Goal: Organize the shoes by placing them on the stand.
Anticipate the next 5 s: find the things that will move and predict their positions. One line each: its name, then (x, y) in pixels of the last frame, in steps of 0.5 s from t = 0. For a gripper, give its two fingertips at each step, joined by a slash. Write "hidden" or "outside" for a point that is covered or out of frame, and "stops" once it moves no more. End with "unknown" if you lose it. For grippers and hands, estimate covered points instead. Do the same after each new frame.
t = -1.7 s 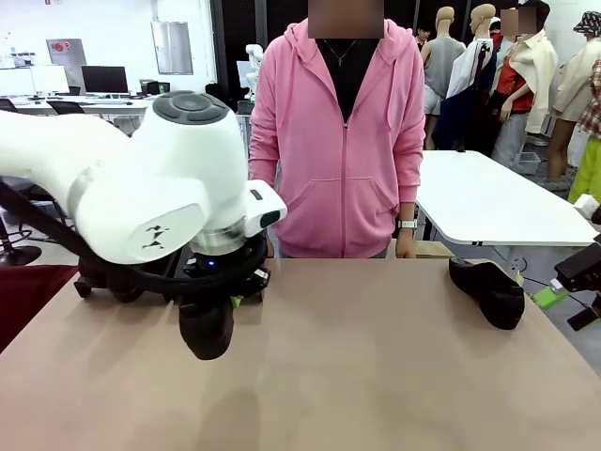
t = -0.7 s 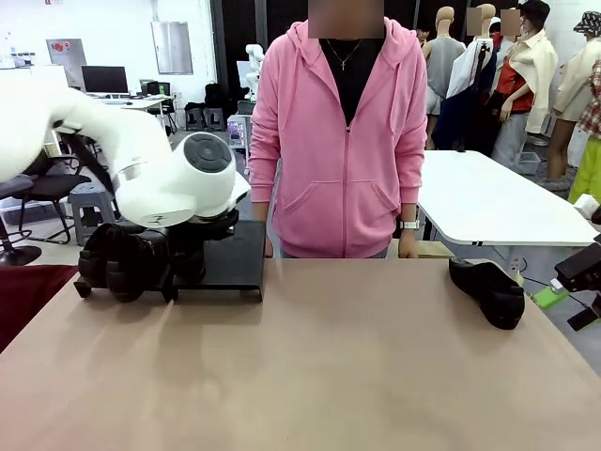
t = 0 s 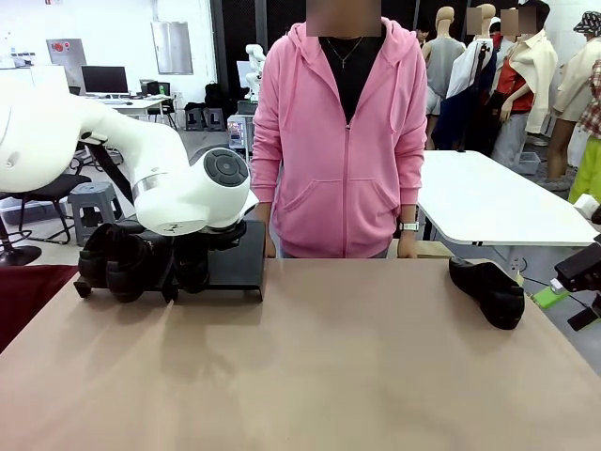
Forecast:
robot's left gripper: (207, 251)/(204, 251) (205, 248)/(203, 248) (217, 236)/(196, 234) (242, 234)/(202, 231) (294, 263)/(249, 256) (220, 317)/(188, 315) (152, 317)/(113, 326) (149, 315)/(110, 323) (184, 264)/(148, 297) (202, 235)/(175, 280) (199, 239)/(170, 282)

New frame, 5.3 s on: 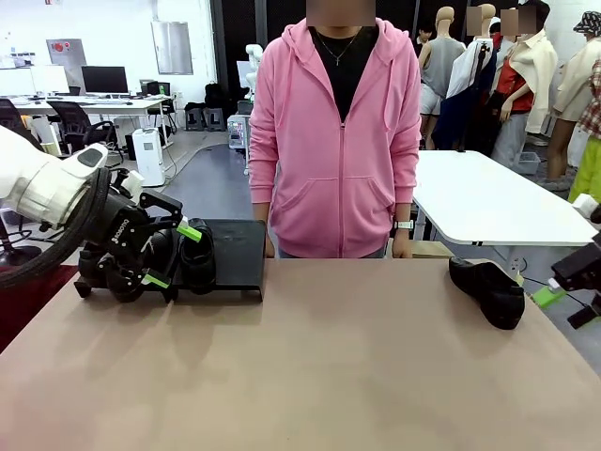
black leather shoe: (489, 291) (489, 291) (489, 291) (489, 291) (489, 291) (489, 291) (489, 291) (494, 292) (528, 320) (508, 322) (429, 327)
robot's right gripper: (569, 324)/(536, 303) (495, 271)/(457, 273) (506, 279)/(466, 276) (507, 272)/(470, 269) (495, 275)/(460, 270) (492, 289)/(459, 284) (481, 287)/(466, 285) (478, 282)/(477, 282) (514, 306)/(512, 306) (523, 320)/(521, 319) (401, 304)/(399, 304)

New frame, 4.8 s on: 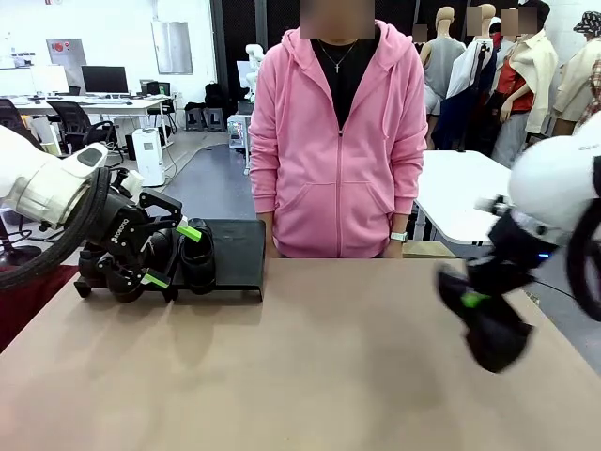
black leather shoe: (485, 318) (362, 343) (313, 367) (296, 366) stops
robot's left gripper: (199, 238)/(169, 282) (199, 238)/(170, 282) (199, 238)/(170, 282) (199, 239)/(170, 282) (199, 238)/(169, 282) (199, 238)/(169, 282) (199, 238)/(169, 282) (199, 238)/(169, 282) (199, 238)/(169, 282) (289, 291)/(240, 323) (290, 309)/(239, 329)
robot's right gripper: (465, 303)/(463, 303) (336, 341)/(335, 340) (299, 352)/(298, 352) (300, 350)/(287, 347) (380, 305)/(355, 295) (554, 288)/(529, 272) (561, 289)/(535, 272) stops

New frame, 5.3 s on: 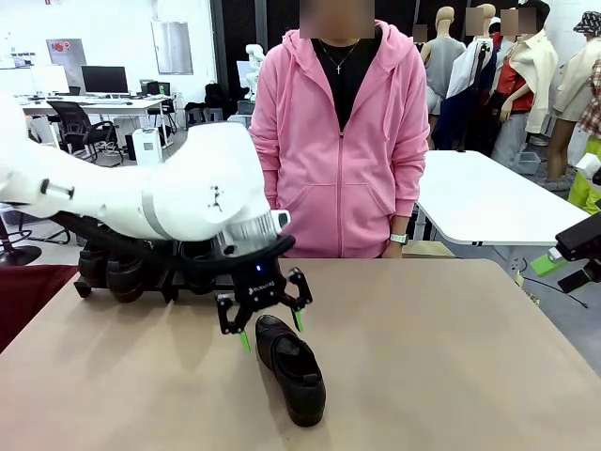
black leather shoe: (292, 368) (293, 369) (293, 369) (292, 369) (293, 370) (276, 336) (254, 293) (251, 274) (247, 245) stops
robot's left gripper: (301, 333)/(250, 351) (305, 384)/(251, 396) (298, 370)/(261, 377) (281, 375)/(269, 378) (279, 376)/(277, 376) (262, 332)/(260, 332) (228, 287)/(226, 287) (233, 287)/(231, 287) (229, 247)/(227, 247) (231, 243)/(230, 244) (241, 239)/(226, 241)

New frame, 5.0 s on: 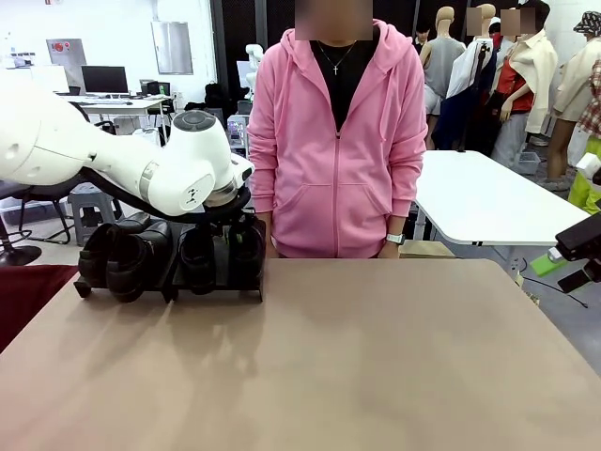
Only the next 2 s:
robot's left gripper: (241, 239)/(226, 241) (260, 242)/(219, 244) (201, 278)/(157, 290) (94, 241)/(63, 275) (108, 247)/(74, 278)

